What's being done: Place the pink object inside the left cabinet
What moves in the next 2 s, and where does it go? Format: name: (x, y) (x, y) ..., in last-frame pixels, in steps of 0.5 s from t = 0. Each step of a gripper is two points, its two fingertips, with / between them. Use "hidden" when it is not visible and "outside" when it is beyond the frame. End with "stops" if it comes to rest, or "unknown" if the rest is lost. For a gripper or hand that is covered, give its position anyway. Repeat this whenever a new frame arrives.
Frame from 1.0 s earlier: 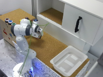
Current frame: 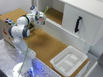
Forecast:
pink-red block: (41, 20) (43, 19) (45, 17) (47, 16) (48, 16)
gripper: (43, 20)/(41, 20) (46, 15)/(45, 15) (48, 15)/(46, 14) (47, 15)/(45, 14) (47, 15)/(42, 15)

